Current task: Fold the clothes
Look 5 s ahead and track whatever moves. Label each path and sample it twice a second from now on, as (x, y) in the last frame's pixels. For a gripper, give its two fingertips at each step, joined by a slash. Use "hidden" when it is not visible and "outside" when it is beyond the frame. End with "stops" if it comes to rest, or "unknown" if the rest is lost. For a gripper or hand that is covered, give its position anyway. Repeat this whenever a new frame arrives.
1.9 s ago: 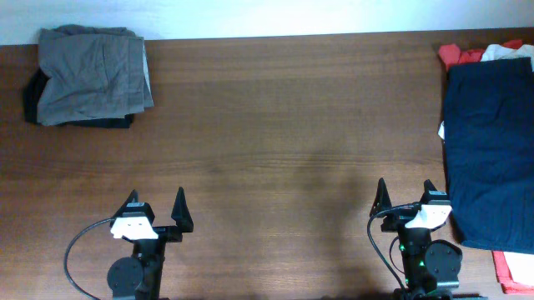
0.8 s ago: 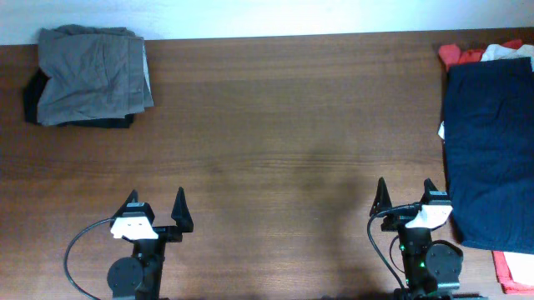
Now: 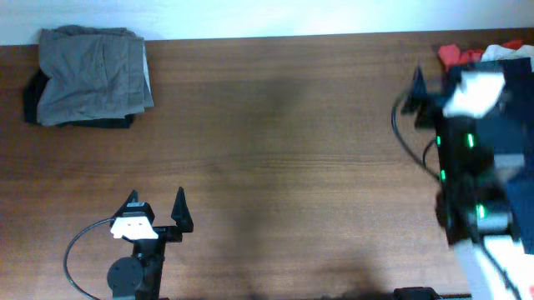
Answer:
navy blue shorts: (496, 155) (496, 155) (496, 155) (496, 155) (497, 155) (439, 137) (281, 164) (281, 164) (281, 164) (307, 149) (307, 149)
robot's left gripper: (132, 192)/(176, 188) (132, 192)/(176, 188) (132, 192)/(176, 188) (132, 192)/(176, 188) (132, 192)/(176, 188) (132, 192)/(176, 188) (132, 192)/(176, 188) (132, 192)/(176, 188) (132, 192)/(176, 188) (137, 184)/(181, 185) (123, 136)/(173, 141)
robot's right gripper: (419, 65)/(478, 66) (444, 60)/(492, 56) (433, 90)/(472, 89) (446, 95)/(475, 97) (473, 87)/(474, 87) (407, 40)/(407, 40) (219, 97)/(260, 84) (404, 94)/(446, 111) (354, 165)/(385, 181) (386, 127)/(392, 129) (378, 98)/(414, 113)

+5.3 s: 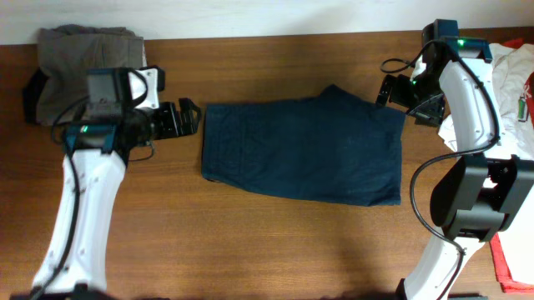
navy blue shorts: (307, 149) (305, 149) (283, 151) (252, 158) (266, 163) (269, 164) (269, 164) (271, 164) (297, 162) stops
robot's left gripper: (157, 116)/(197, 109) (195, 152)/(229, 147) (166, 150)/(166, 150) (217, 129)/(217, 129) (281, 146)/(284, 146) (252, 138)/(265, 138) (227, 132)/(242, 131) (226, 138)/(241, 138) (214, 140)/(251, 134) (230, 158)/(267, 154) (214, 167)/(252, 167)
robot's right gripper: (377, 104)/(414, 119) (377, 107)/(414, 122) (376, 116)/(414, 130) (342, 115)/(380, 124) (351, 113)/(389, 123) (336, 120)/(369, 130) (279, 154)/(301, 153) (302, 160)/(302, 160) (354, 146)/(393, 150) (413, 133)/(448, 153) (413, 131)/(448, 150)

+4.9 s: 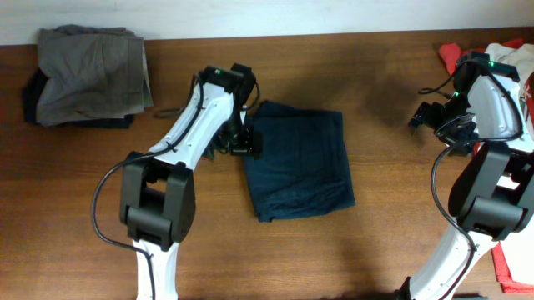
navy blue shorts: (297, 162) (297, 162) (220, 118) (120, 59) (110, 55) (102, 67) stops
robot's left gripper: (215, 157)/(255, 157) (246, 173)/(272, 170) (180, 122)/(181, 122) (90, 56)/(91, 56) (82, 43)/(82, 43) (7, 55)/(49, 43) (87, 96)/(96, 94) (66, 95)/(114, 82) (66, 149)/(122, 135) (117, 177)/(169, 180) (126, 193)/(169, 186)

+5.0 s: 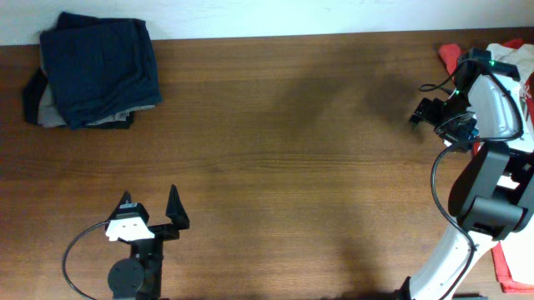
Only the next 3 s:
robot's right gripper: (414, 127)/(449, 147) (414, 127)/(449, 147) (473, 97)/(527, 125) (433, 175)/(477, 187) (391, 172)/(430, 177) (384, 178)/(423, 182) (384, 178)/(423, 182)

